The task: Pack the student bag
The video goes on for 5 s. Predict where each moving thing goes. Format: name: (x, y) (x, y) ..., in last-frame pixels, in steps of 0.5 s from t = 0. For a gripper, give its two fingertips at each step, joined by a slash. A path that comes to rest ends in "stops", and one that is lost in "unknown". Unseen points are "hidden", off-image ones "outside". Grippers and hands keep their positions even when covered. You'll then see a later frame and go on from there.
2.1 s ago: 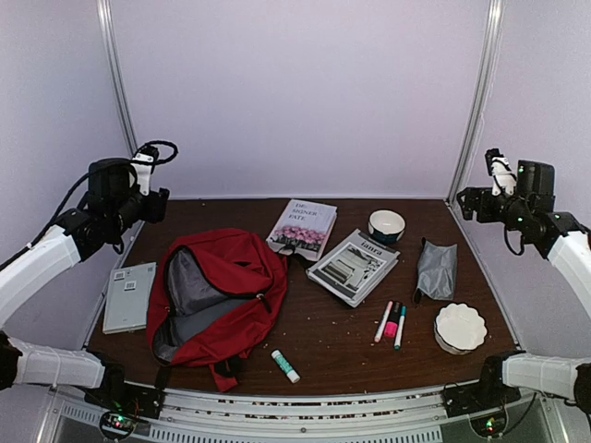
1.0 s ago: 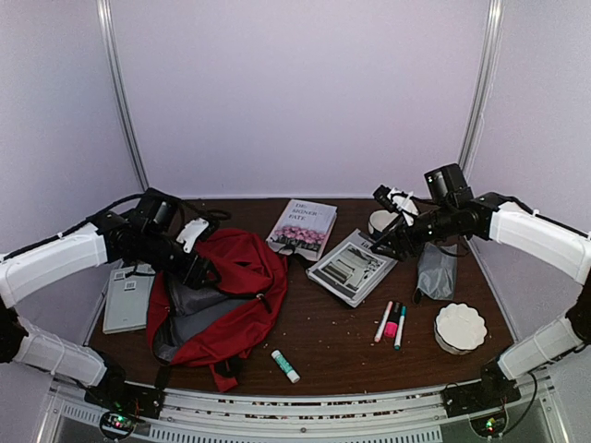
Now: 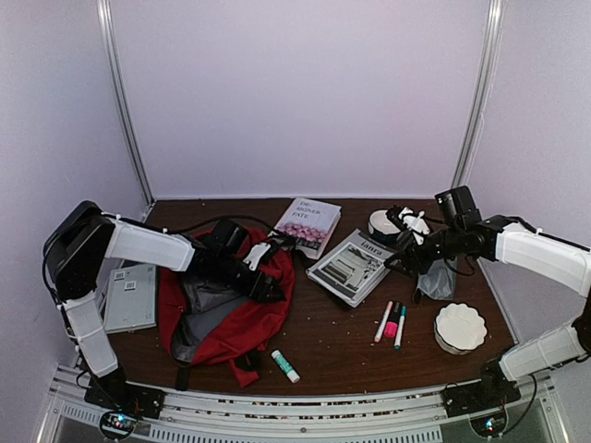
gray ianra book: (353, 267) (352, 265) (352, 265) (351, 265) (348, 263) (347, 262) (344, 260) (338, 259) (332, 261) (325, 264) (318, 269)
teal and white glue stick: (285, 366) (305, 360) (327, 352) (346, 345) (362, 339) (368, 336) stops
robot's left gripper: (266, 289)/(282, 297) (276, 274)/(295, 284) (313, 236)/(338, 250) (306, 236)/(332, 243) (304, 246)/(327, 250) (307, 256)/(327, 259) (305, 262)/(324, 265) (291, 251)/(316, 256) (270, 234)/(295, 245) (281, 245)/(297, 257) (297, 247)/(301, 249)
robot's right gripper: (385, 264)/(397, 248) (393, 247)/(407, 241) (385, 256)/(397, 260) (377, 276)/(386, 282) (366, 270)/(372, 276) (363, 266)/(370, 274) (363, 269)/(365, 271) (365, 255)/(365, 255) (366, 253)/(366, 253) (358, 272)/(358, 271) (352, 276)/(352, 275)

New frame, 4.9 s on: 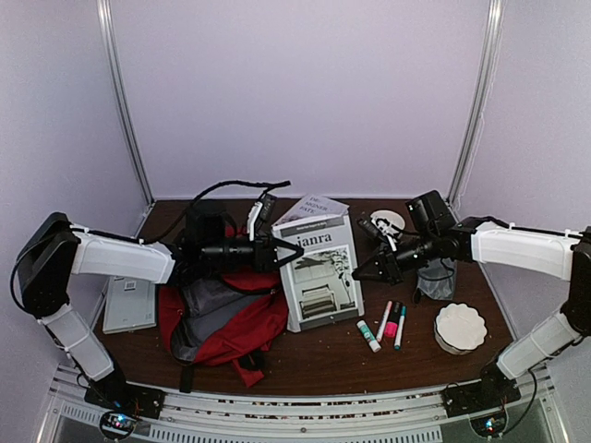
gray ianra book: (319, 271) (312, 255) (313, 240) (318, 240) (320, 241) (324, 238) (311, 262) (287, 292) (276, 302) (274, 305) (270, 310)
robot's left gripper: (297, 248)/(301, 251) (289, 233)/(293, 233) (288, 218)/(290, 216) (293, 220)/(294, 218) (285, 224)/(293, 219) (214, 216)/(235, 225) (170, 247)/(190, 261) (190, 267)/(197, 271) (176, 231)/(189, 237) (178, 263)/(196, 266) (198, 243)/(199, 243)
robot's right gripper: (352, 276)/(352, 276) (357, 274)/(363, 260) (349, 278)/(355, 270) (347, 264)/(347, 263) (347, 265)/(348, 265) (351, 261)/(352, 262) (344, 282)/(346, 281) (324, 305)/(325, 304) (310, 311)/(312, 310) (310, 317)/(313, 316) (299, 319)/(303, 319)

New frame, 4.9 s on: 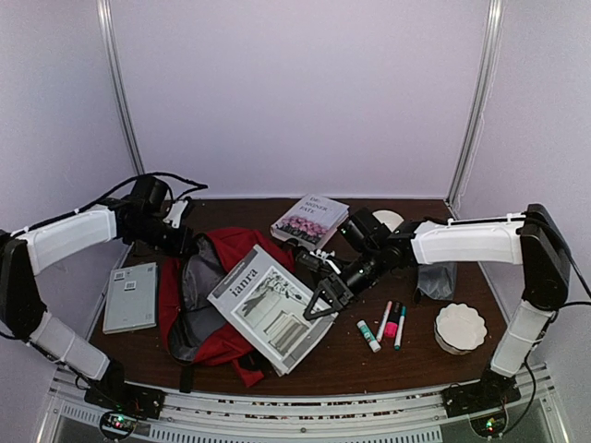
red backpack: (224, 298) (229, 295) (233, 292) stops
gray ianra book: (272, 308) (255, 319) (238, 321) (232, 299) (233, 302) (233, 302) (232, 302) (228, 294) (227, 289) stops
robot's left gripper: (197, 251)/(198, 251) (221, 229)/(221, 229) (214, 229)/(215, 229) (214, 242)/(214, 242) (214, 242)/(215, 242) (212, 241)/(213, 241) (211, 241)/(212, 241) (213, 243)/(214, 243) (218, 248)/(219, 248) (227, 265)/(228, 265) (243, 298)/(243, 298)
robot's right gripper: (305, 318)/(309, 318) (285, 340)/(290, 345) (261, 324)/(266, 332) (250, 293)/(266, 310) (280, 283)/(290, 284) (279, 314)/(279, 314) (255, 321)/(255, 320) (247, 315)/(247, 314) (250, 306)/(251, 302) (284, 310)/(286, 297) (327, 229)/(340, 227)

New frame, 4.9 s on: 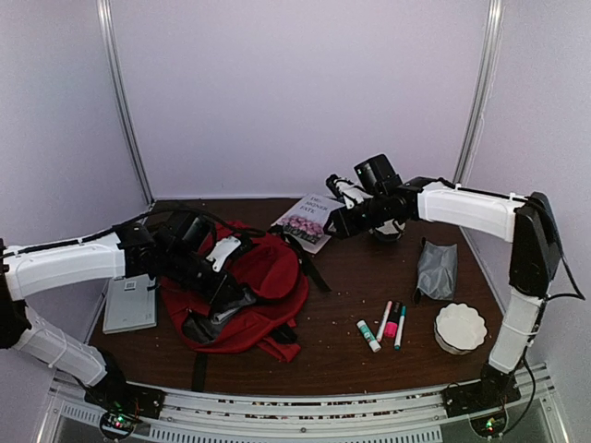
Designer Fate book with pink flowers: (310, 222) (308, 222) (308, 222) (307, 219) (306, 215) (318, 208) (330, 212) (338, 238) (341, 246) stops
robot's left gripper: (241, 295)/(242, 295) (249, 303)/(257, 311) (259, 234)/(271, 245) (270, 234)/(285, 239) (271, 262)/(284, 266) (259, 240)/(275, 243) (255, 236)/(272, 237) (260, 260)/(283, 255) (281, 255)/(300, 250) (308, 258)/(324, 252) (321, 251)/(328, 246)
robot's right gripper: (323, 233)/(336, 228) (321, 236)/(332, 244) (314, 233)/(323, 242) (313, 234)/(317, 239) (310, 229)/(310, 229) (322, 219)/(322, 219) (344, 220)/(344, 220) (363, 262)/(363, 262) (368, 272)/(368, 272) stops

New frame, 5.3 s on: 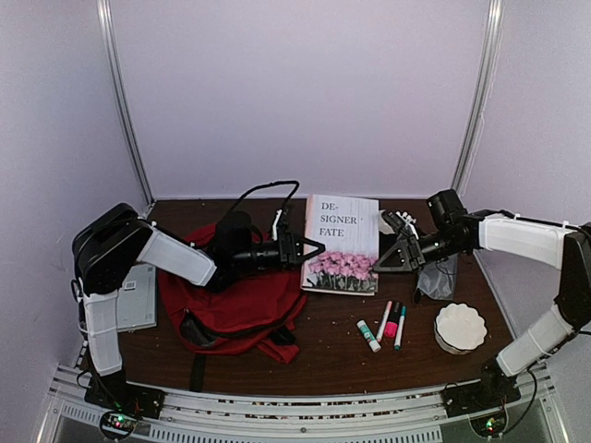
Designer Fate book with pink flowers: (341, 245) (340, 227) (333, 199) (329, 193) (326, 190) (331, 189) (349, 191) (361, 206) (374, 207) (380, 202) (362, 218)
robot's left gripper: (321, 252)/(324, 249) (318, 237)/(320, 232) (309, 206)/(312, 202) (304, 205)/(307, 201) (303, 201)/(305, 197) (299, 211)/(305, 200) (262, 250)/(280, 254) (270, 298)/(283, 325) (274, 307)/(276, 336) (281, 289)/(281, 290) (250, 228)/(251, 229)
robot's right gripper: (374, 268)/(375, 270) (386, 244)/(394, 243) (370, 213)/(373, 223) (361, 221)/(360, 232) (360, 219)/(358, 227) (361, 219)/(359, 226) (381, 215)/(381, 220) (396, 236)/(398, 239) (407, 234)/(409, 238) stops

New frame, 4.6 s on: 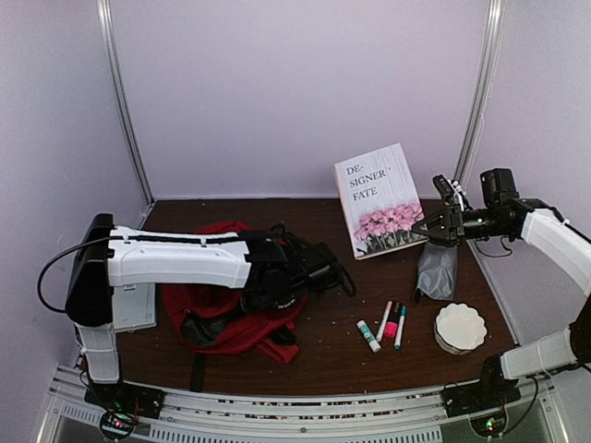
Designer Fate book with pink flowers: (380, 200) (356, 224) (335, 283) (298, 304) (271, 300) (253, 289) (246, 290) (236, 288) stops
robot's left gripper: (274, 273)/(274, 274) (250, 223)/(251, 224) (253, 216)/(253, 217) (253, 208)/(253, 208) (253, 203)/(253, 204) (253, 204)/(253, 205) (261, 213)/(262, 214) (262, 220)/(262, 221) (256, 219)/(256, 220) (253, 221)/(254, 221) (250, 221)/(251, 221)
robot's right gripper: (413, 229)/(415, 233) (400, 241)/(401, 244) (380, 304)/(380, 307) (344, 319)/(346, 323) (304, 295)/(308, 305) (283, 293)/(287, 306) (267, 293)/(274, 305) (260, 291)/(269, 306) (282, 288)/(304, 288) (312, 323)/(313, 318) (282, 318)/(282, 318)

